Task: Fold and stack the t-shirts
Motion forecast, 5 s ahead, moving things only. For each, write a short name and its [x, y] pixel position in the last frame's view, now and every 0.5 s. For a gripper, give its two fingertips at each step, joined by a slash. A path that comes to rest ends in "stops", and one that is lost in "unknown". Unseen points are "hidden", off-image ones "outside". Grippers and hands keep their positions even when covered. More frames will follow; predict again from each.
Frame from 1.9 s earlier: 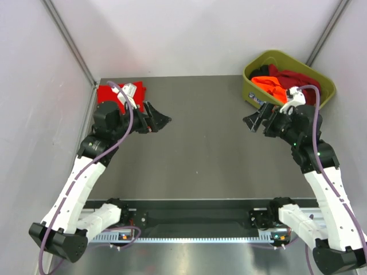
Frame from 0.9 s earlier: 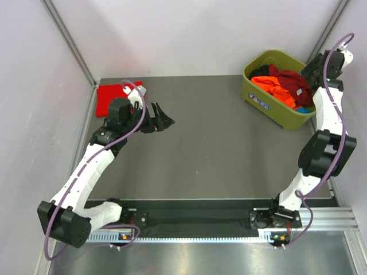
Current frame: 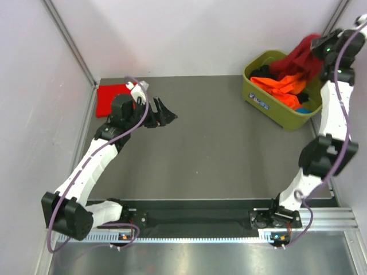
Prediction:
dark red t-shirt: [300, 61] [270, 101] [239, 142] [216, 167] [205, 152] [197, 143] [195, 144] [195, 144] [195, 141] [225, 140] [246, 151]
robot's left gripper: [165, 118]/[177, 116] [150, 125]/[163, 119] [165, 150]/[177, 147] [182, 160]/[194, 157] [199, 143]/[199, 143] [161, 132]/[171, 128] [160, 166]/[169, 164] [168, 173]/[175, 171] [170, 153]/[170, 153] [145, 119]/[145, 119] [172, 150]/[178, 149]
robot's right gripper: [312, 41]/[312, 41] [245, 85]/[246, 85] [237, 151]/[248, 153] [221, 165]/[230, 166] [217, 164]/[217, 164] [206, 129]/[213, 129] [223, 131]/[231, 132] [228, 146]/[237, 148] [222, 143]/[226, 143] [258, 112]/[258, 112] [247, 123]/[247, 123]

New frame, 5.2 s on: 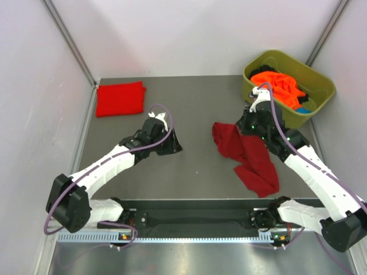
dark red t-shirt: [249, 156] [248, 155] [247, 155] [247, 155] [247, 155] [246, 155] [232, 143] [203, 143] [202, 143] [202, 144] [214, 135]
robot's left gripper: [174, 150]/[182, 149] [199, 159]/[206, 159] [228, 165]/[235, 167] [232, 166]/[238, 169] [236, 165]/[239, 168] [225, 167]/[225, 167] [183, 135]/[183, 135] [138, 143]/[138, 143] [138, 143]/[138, 143] [143, 143]/[143, 143] [140, 136]/[140, 136]
robot's right gripper: [237, 123]/[237, 123] [242, 116]/[242, 116] [269, 136]/[269, 136] [274, 137]/[274, 137] [273, 138]/[273, 138] [270, 134]/[270, 134] [278, 99]/[278, 99] [193, 100]/[198, 101] [223, 119]/[233, 122] [236, 140]/[246, 144] [247, 125]/[247, 125]

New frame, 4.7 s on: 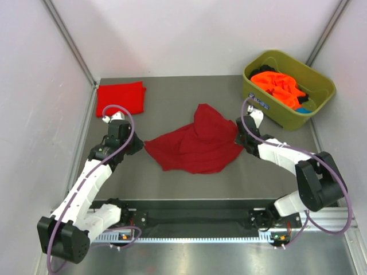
dark red t-shirt: [202, 144] [222, 130] [214, 135] [210, 135] [208, 133] [208, 133] [208, 133] [207, 133] [204, 133] stops
robot's left gripper: [143, 143]/[143, 143] [137, 129]/[137, 129] [132, 142]/[132, 142] [137, 142]/[137, 142] [145, 140]/[145, 140] [146, 140]/[146, 140] [147, 140]/[147, 140] [138, 114]/[138, 114] [137, 117]/[137, 117] [140, 133]/[140, 133] [140, 133]/[140, 133]
robot's right gripper: [240, 137]/[241, 137] [261, 108]/[261, 108] [212, 99]/[213, 99] [236, 119]/[244, 124] [254, 143]/[258, 148] [252, 147]/[256, 152] [253, 152]/[255, 155] [269, 117]/[269, 117] [260, 127]/[264, 131] [243, 152]/[247, 157] [247, 152]/[247, 152]

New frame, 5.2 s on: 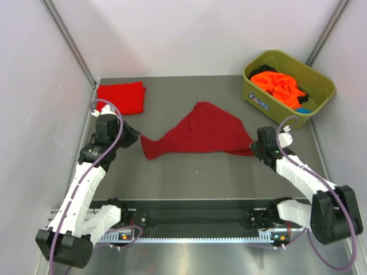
dark red t-shirt: [204, 133] [211, 122] [242, 150] [216, 139] [194, 83] [186, 129] [191, 163] [186, 152] [184, 121] [186, 101] [189, 128]
robot's left gripper: [140, 133]/[140, 133] [130, 95]/[130, 95] [116, 92]/[116, 92] [133, 53]/[133, 53] [108, 32]/[108, 32] [30, 81]/[30, 81] [71, 55]/[71, 55] [130, 52]/[130, 52] [90, 25]/[90, 25] [80, 37]/[80, 37] [81, 30]/[81, 30]
robot's right gripper: [253, 146]/[253, 146] [277, 100]/[277, 100] [347, 109]/[347, 109] [275, 63]/[275, 63] [283, 44]/[283, 44] [351, 106]/[351, 106] [326, 99]/[326, 99] [262, 85]/[262, 85] [286, 57]/[286, 57] [300, 69]/[300, 69] [290, 66]/[290, 66]

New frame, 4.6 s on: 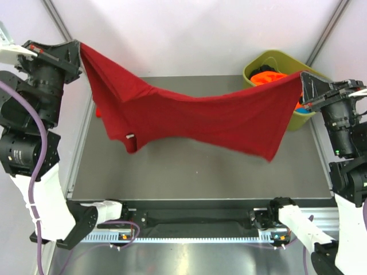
dark red t-shirt: [193, 111] [187, 134] [182, 156] [180, 173] [190, 160] [189, 145] [189, 148] [189, 151] [189, 154] stops
robot's left gripper: [76, 40]/[76, 40] [85, 29]/[85, 29] [3, 82]/[3, 82] [10, 60]/[10, 60] [136, 61]/[136, 61] [139, 80]/[139, 80] [135, 86]/[135, 86] [135, 115]/[135, 115] [136, 135]/[136, 135] [138, 152]/[138, 152] [136, 153]/[136, 153]
robot's right gripper: [304, 70]/[304, 70] [291, 65]/[291, 65] [352, 121]/[352, 121] [356, 117]/[356, 117] [261, 91]/[261, 91] [251, 88]/[251, 88] [255, 88]/[255, 88] [256, 109]/[256, 109] [258, 124]/[258, 124] [260, 128]/[260, 128] [260, 133]/[260, 133]

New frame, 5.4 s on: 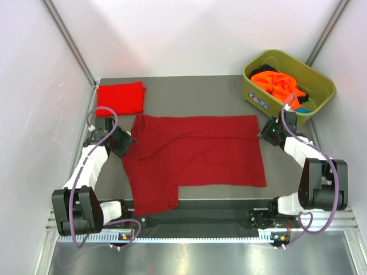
dark red t-shirt: [189, 156] [189, 156] [189, 156] [189, 156] [189, 156] [190, 156] [195, 156] [208, 157] stops
robot's left gripper: [129, 150]/[136, 142] [133, 138]/[139, 132] [136, 136]/[142, 129] [134, 133]/[140, 127] [130, 133]/[136, 126] [129, 132]/[136, 125] [128, 130]/[135, 124] [132, 122]/[138, 118] [138, 132]/[144, 127] [143, 141]/[146, 138] [146, 143]/[146, 143]
robot's right gripper: [259, 134]/[265, 138] [260, 154]/[265, 159] [257, 156]/[262, 160] [270, 159]/[270, 159] [264, 156]/[269, 159] [246, 158]/[250, 161] [259, 154]/[262, 157] [275, 159]/[279, 163] [231, 120]/[238, 122] [163, 115]/[171, 115] [155, 123]/[162, 124]

